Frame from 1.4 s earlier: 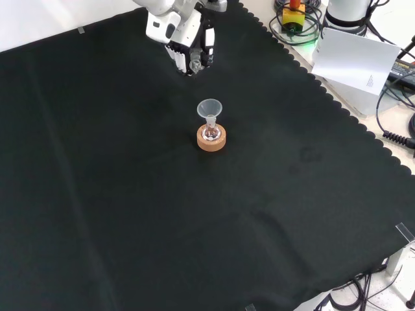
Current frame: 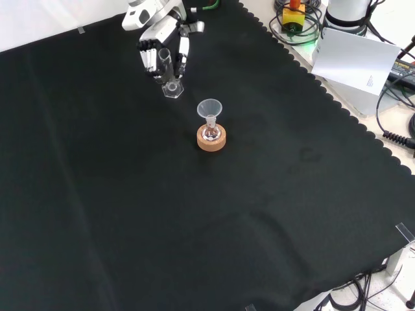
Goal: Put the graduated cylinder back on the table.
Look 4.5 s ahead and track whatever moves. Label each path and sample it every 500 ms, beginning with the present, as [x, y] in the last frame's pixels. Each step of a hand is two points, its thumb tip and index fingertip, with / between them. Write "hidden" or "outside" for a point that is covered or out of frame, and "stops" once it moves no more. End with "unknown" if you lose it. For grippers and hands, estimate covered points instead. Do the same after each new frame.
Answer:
clear graduated cylinder: [169, 73] [160, 82] [156, 86] [156, 89] [157, 92] [158, 93] [156, 93] stops
white five-fingered robot hand: [178, 76]/[158, 78] [169, 86]/[150, 88] [165, 91]/[147, 93] [164, 95]/[147, 97] [166, 97]/[149, 100] [166, 98]/[149, 101] [164, 97]/[146, 100] [162, 96]/[142, 99] [161, 86]/[131, 88] [160, 74]/[118, 75]

